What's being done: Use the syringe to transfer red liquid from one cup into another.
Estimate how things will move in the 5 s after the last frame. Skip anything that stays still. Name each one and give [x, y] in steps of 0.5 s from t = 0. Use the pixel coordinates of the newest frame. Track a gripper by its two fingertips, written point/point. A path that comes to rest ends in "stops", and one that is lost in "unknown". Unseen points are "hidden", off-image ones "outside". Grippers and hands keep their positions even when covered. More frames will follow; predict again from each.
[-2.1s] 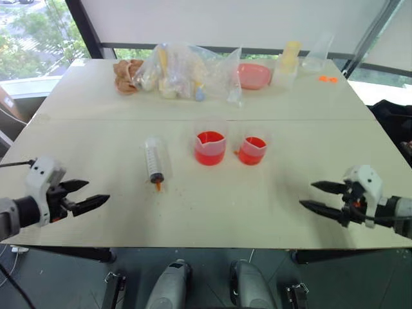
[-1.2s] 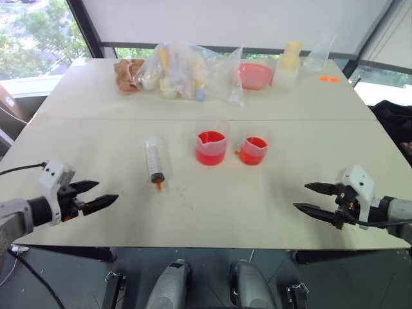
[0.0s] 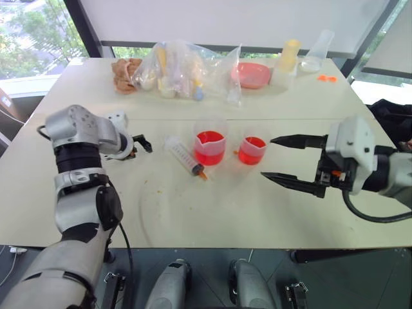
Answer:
clear syringe with orange tip: [184, 156] [187, 154] [194, 155] [193, 155] [191, 155] [190, 154] [189, 154] [187, 155] [188, 155] [179, 154] [176, 112]
left gripper: [151, 151]/[133, 156] [180, 137]/[165, 149] [185, 146]/[169, 156] [188, 141]/[176, 150] [189, 136]/[182, 144] [184, 132]/[179, 138] [153, 128]/[147, 131] [189, 131]/[173, 140] [194, 149]/[178, 154] [189, 144]/[180, 149] [179, 104]/[181, 110]
right gripper: [270, 141]/[260, 173] [269, 140]/[259, 170] [271, 142]/[259, 170] [271, 140]/[259, 168] [271, 138]/[258, 166] [271, 136]/[257, 163] [267, 136]/[254, 163] [265, 137]/[252, 164] [267, 139]/[250, 165] [269, 139]/[252, 164] [281, 89]/[259, 116]

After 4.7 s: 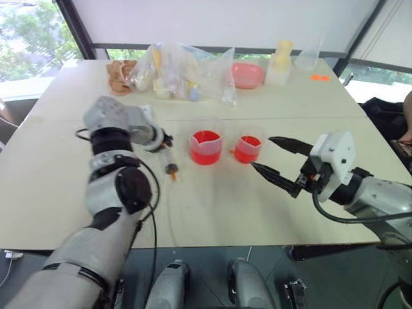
clear syringe with orange tip: [165, 147] [183, 88] [208, 86] [218, 108] [217, 112] [219, 109] [216, 103] [215, 90] [251, 74] [269, 85] [267, 96]
left gripper: [173, 139]/[166, 145] [183, 81]/[191, 87] [206, 77]/[219, 87] [216, 98]/[228, 111] [215, 103]/[227, 117] [216, 102]/[228, 115] [211, 100]/[223, 112] [210, 89]/[223, 100] [245, 72]/[259, 84] [263, 81]/[278, 94] [262, 90]/[276, 104]
right gripper: [268, 138]/[250, 162] [290, 56]/[264, 85] [270, 28]/[245, 60] [241, 48]/[225, 73] [231, 67]/[225, 80] [229, 70]/[230, 76] [245, 54]/[237, 68] [278, 63]/[259, 86] [322, 72]/[298, 92] [328, 47]/[301, 69] [313, 41]/[290, 62]

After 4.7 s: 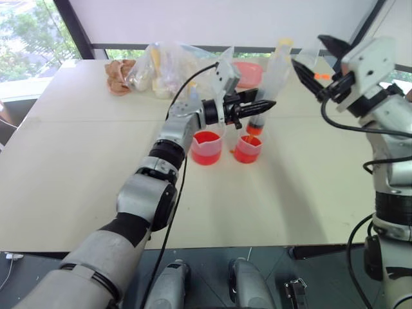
clear syringe with orange tip: [268, 95] [267, 97] [266, 100] [266, 103] [267, 107] [268, 110] [267, 106] [257, 83] [211, 45] [131, 121] [140, 146]
left gripper: [263, 89]/[277, 102] [262, 91]/[275, 105] [261, 94]/[274, 108] [261, 97]/[274, 111] [261, 103]/[272, 118] [263, 103]/[276, 118] [263, 96]/[277, 111] [253, 71]/[268, 83] [207, 26]/[221, 29] [128, 106]/[139, 110] [128, 120]/[139, 120]
right gripper: [318, 36]/[291, 59] [310, 45]/[289, 63] [301, 54]/[286, 68] [294, 59]/[285, 69] [282, 64]/[283, 73] [279, 69]/[278, 77] [277, 68]/[273, 76] [291, 56]/[277, 69] [321, 61]/[295, 84] [238, 128]/[230, 158] [230, 148]/[223, 177]

